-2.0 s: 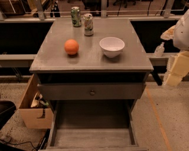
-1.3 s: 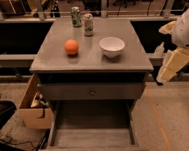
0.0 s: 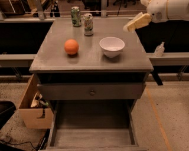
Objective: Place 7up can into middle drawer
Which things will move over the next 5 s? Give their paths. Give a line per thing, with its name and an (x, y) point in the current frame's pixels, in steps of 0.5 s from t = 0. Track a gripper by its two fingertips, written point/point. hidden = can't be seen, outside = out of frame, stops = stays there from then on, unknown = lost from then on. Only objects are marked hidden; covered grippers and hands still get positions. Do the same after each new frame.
robot gripper: (126, 30)/(125, 27) (121, 22)/(120, 19) (118, 22)/(118, 20) (109, 23)/(109, 20) (100, 23)/(100, 20) (92, 22)/(93, 19) (89, 19)/(89, 16) (85, 19)/(87, 16) (84, 19)/(85, 16) (82, 20)/(84, 17) (82, 21)/(83, 18)

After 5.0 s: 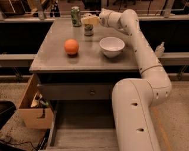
white and green 7up can: (88, 24) (88, 24) (89, 24) (89, 24) (88, 24) (89, 23) (92, 19) (105, 13) (118, 6) (131, 1) (144, 0)
robot gripper: (82, 21)/(83, 18) (80, 22)/(82, 19) (80, 22)/(83, 19) (81, 21)/(84, 18) (81, 21)/(84, 18) (82, 19)/(85, 17) (86, 15)/(89, 13) outside outside outside outside

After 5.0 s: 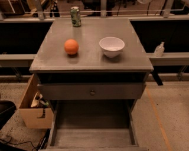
white and green 7up can: (144, 0) (138, 29) (132, 58) (136, 74) (140, 80) (142, 89) (144, 103) (130, 116) (126, 123) (123, 123) (116, 124)
robot gripper: outside outside (123, 53)/(131, 45) (127, 70)/(137, 61) (131, 75)/(141, 67) (134, 85)/(143, 76) (137, 101)/(143, 92) (125, 117)/(128, 105) (121, 124)/(123, 111) (119, 125)/(120, 112) (112, 126)/(115, 113)

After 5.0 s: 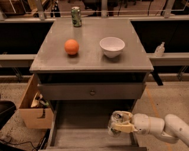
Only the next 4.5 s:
white and green 7up can: (116, 124) (104, 126) (97, 126) (92, 125) (90, 125) (90, 125) (89, 126) (89, 126) stops
robot gripper: (112, 126)/(115, 113) (100, 128)/(103, 115) (93, 129)/(96, 116) (87, 129)/(90, 116) (85, 129)/(88, 117) (85, 129)/(87, 117) (84, 129)/(87, 118) (83, 129)/(86, 118) (83, 130)/(86, 118) (82, 131)/(85, 118)

